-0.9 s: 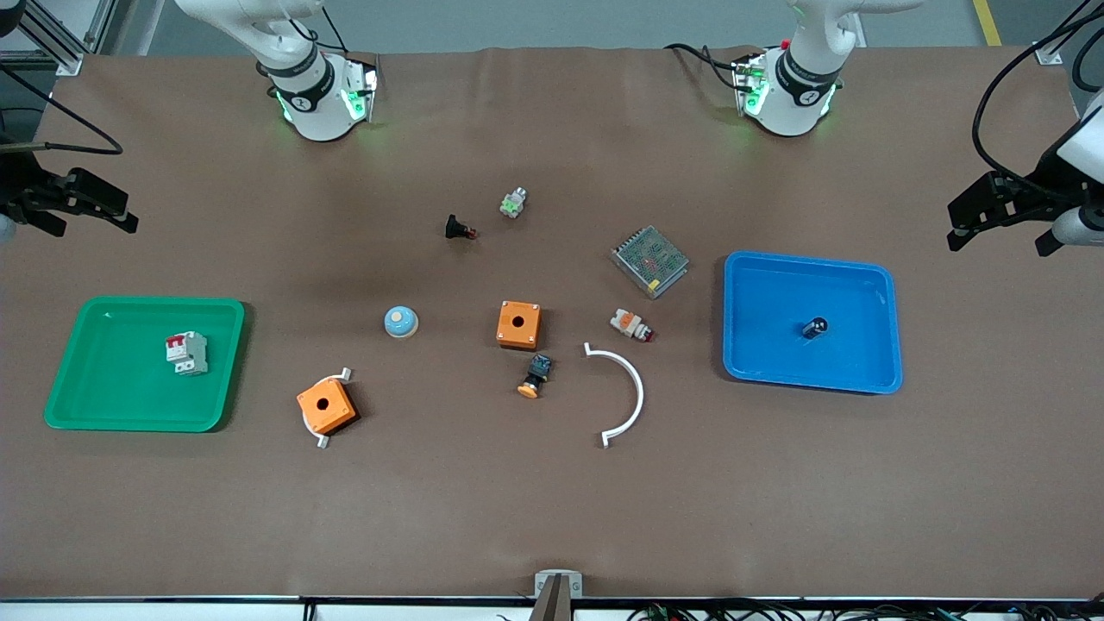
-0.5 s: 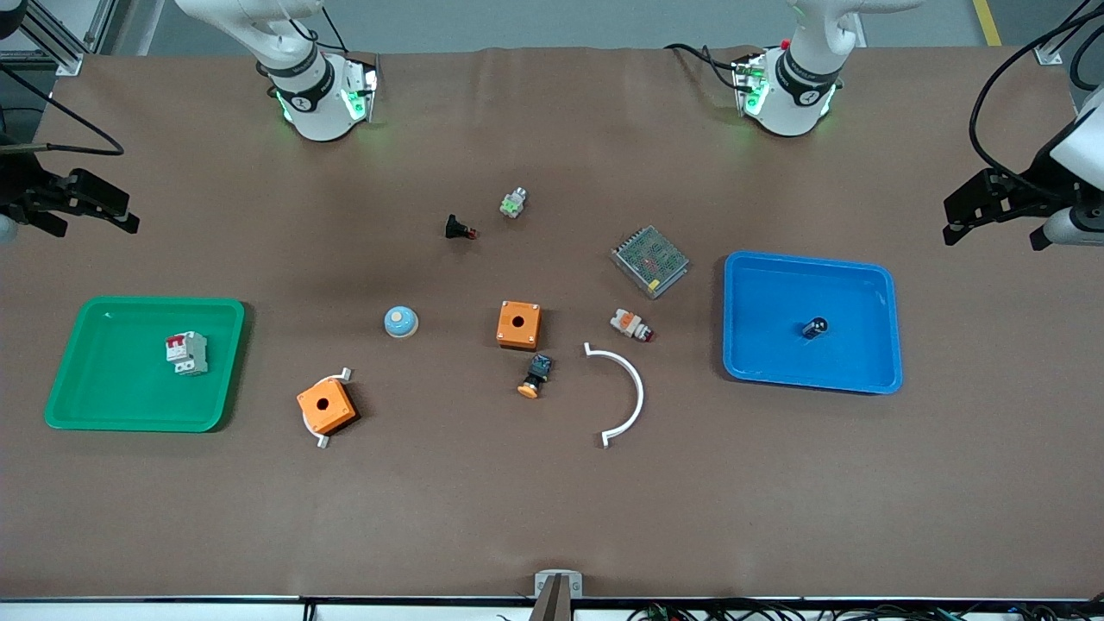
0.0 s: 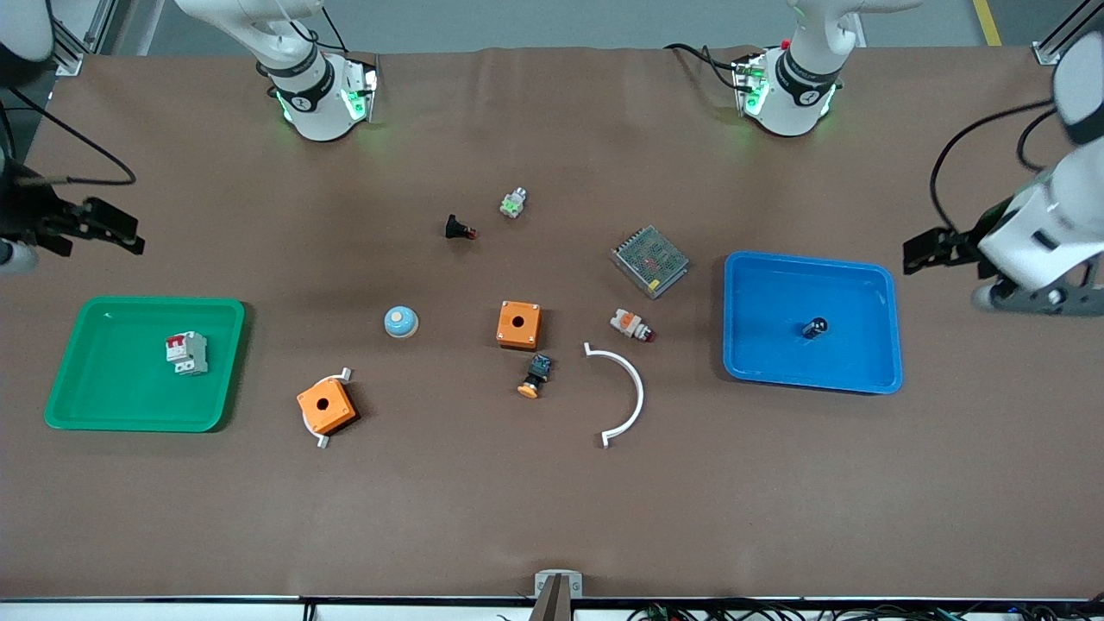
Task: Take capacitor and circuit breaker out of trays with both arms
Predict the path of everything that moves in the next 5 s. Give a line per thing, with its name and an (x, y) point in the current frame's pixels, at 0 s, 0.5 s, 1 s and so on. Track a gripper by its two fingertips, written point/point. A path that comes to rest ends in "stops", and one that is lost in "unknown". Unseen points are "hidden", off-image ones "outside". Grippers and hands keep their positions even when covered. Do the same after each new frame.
white and red circuit breaker: (186, 352) (186, 352) (186, 352) (186, 352) (186, 352) (183, 350) (232, 341) (305, 344) (381, 348) (439, 351) (441, 349)
small black capacitor: (814, 326) (814, 326) (814, 326) (814, 326) (814, 326) (810, 336) (717, 361) (661, 367) (612, 371) (576, 375) (582, 380)
robot's left gripper: (909, 268)/(977, 272) (846, 316)/(901, 321) (803, 317)/(850, 323) (795, 320)/(839, 326) (804, 324)/(825, 327) (807, 340)/(824, 343) (713, 364)/(731, 363) (616, 381)/(633, 376) (581, 382)/(597, 378) (577, 385)/(602, 379) (592, 410)/(639, 395)
robot's right gripper: (74, 250)/(140, 247) (117, 310)/(175, 309) (118, 341)/(171, 334) (146, 353)/(191, 343) (165, 354)/(193, 347) (169, 352)/(189, 347) (207, 338)/(231, 336) (338, 323)/(361, 324) (408, 340)/(429, 342) (429, 344)/(449, 346) (434, 342)/(453, 344)

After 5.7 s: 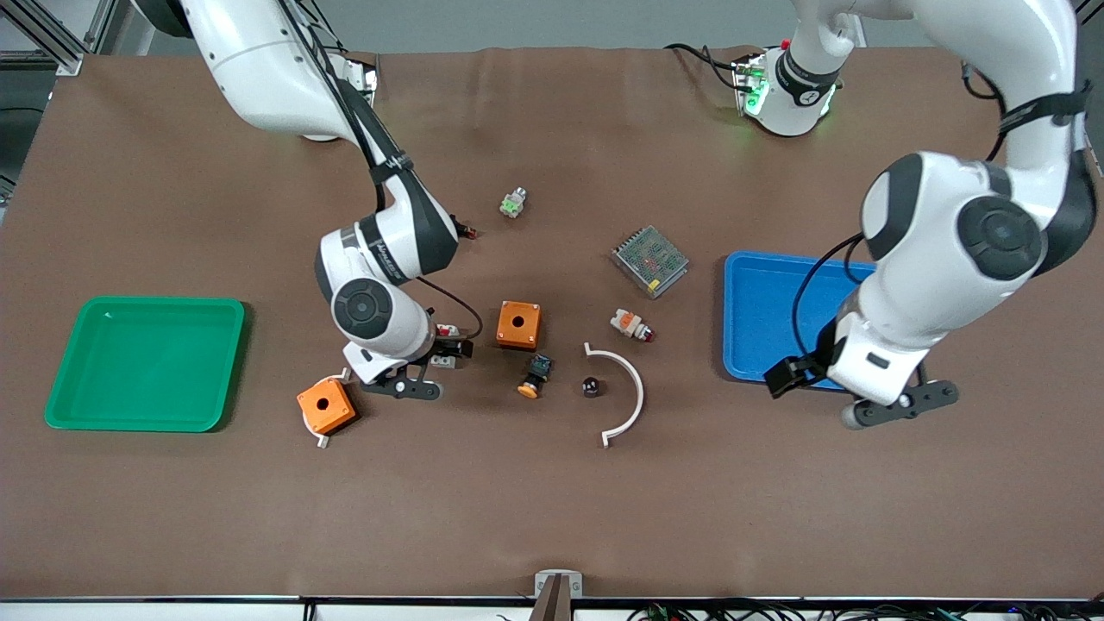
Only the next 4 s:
robot's left gripper: (774, 392)/(830, 378) (868, 323)/(932, 316) (896, 265)/(965, 264) (903, 245)/(977, 253) (922, 243)/(999, 253) (929, 253)/(1008, 262) stops
robot's right gripper: (412, 346)/(459, 352) (375, 340)/(427, 348) (366, 343)/(418, 353) (365, 344)/(416, 354) (345, 343)/(397, 354) (314, 339)/(368, 350) (169, 293)/(234, 295) (83, 239)/(152, 236) (67, 228)/(134, 224)

